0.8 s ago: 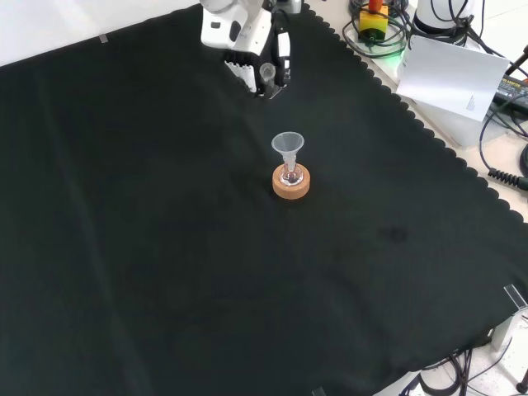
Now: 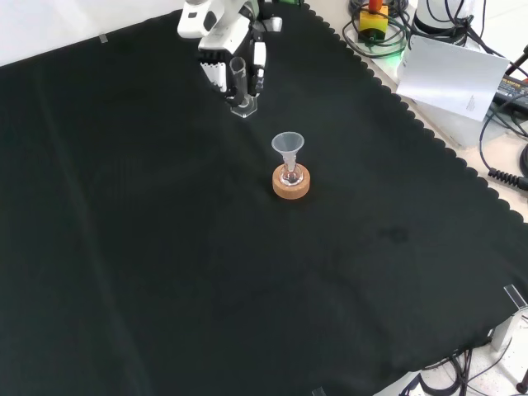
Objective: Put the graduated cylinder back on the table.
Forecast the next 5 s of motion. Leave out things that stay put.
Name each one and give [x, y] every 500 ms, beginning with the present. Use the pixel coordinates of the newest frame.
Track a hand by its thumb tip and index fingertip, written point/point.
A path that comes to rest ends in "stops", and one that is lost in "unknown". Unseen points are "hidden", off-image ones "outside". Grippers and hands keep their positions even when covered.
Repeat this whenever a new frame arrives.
clear graduated cylinder: [241, 88] [229, 107] [220, 123] [213, 137] [203, 143] [198, 145] [201, 145] [202, 143] [202, 141] [199, 142] [197, 142]
white five-fingered robot hand: [252, 92]/[236, 101] [241, 110]/[222, 117] [232, 127]/[213, 132] [224, 144]/[205, 148] [214, 151]/[195, 152] [209, 154]/[190, 153] [212, 155]/[193, 155] [214, 154]/[194, 155] [213, 153]/[192, 156] [211, 154]/[189, 157] [211, 152]/[184, 158]

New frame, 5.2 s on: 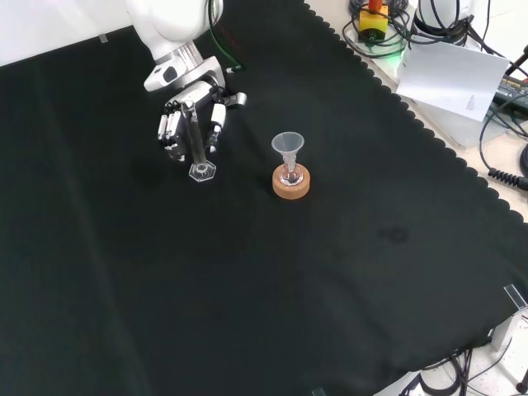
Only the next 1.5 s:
white five-fingered robot hand: [211, 151]/[182, 158] [214, 145]/[169, 152] [209, 125]/[152, 129] [204, 107]/[144, 108]

